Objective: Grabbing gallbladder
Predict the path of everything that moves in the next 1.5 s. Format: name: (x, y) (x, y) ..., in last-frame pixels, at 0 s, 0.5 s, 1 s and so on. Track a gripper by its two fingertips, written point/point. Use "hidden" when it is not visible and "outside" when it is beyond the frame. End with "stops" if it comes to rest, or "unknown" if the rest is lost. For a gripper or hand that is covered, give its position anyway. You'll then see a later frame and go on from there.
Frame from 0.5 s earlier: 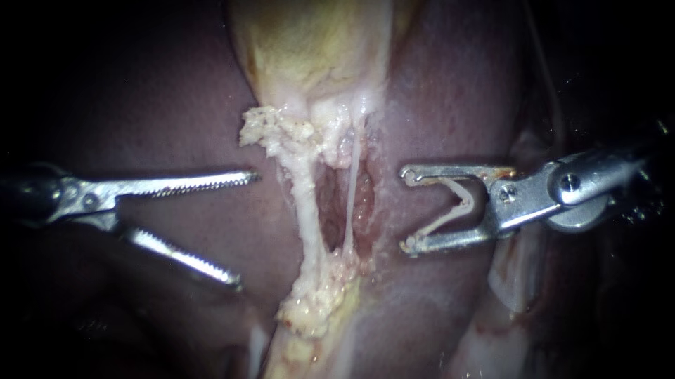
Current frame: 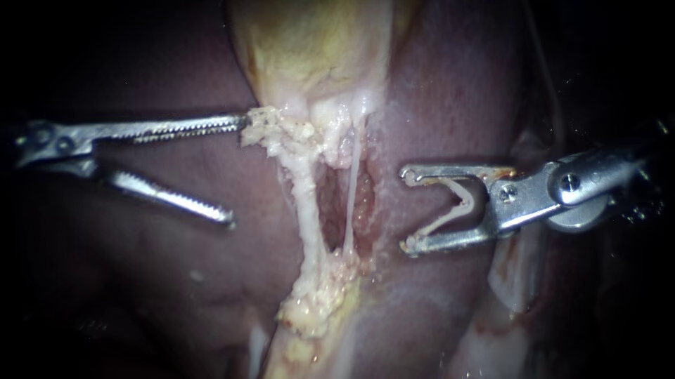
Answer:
left gripper: (247, 121)/(233, 221) (274, 84)/(265, 180) (301, 112)/(296, 145) (286, 123)/(286, 136)

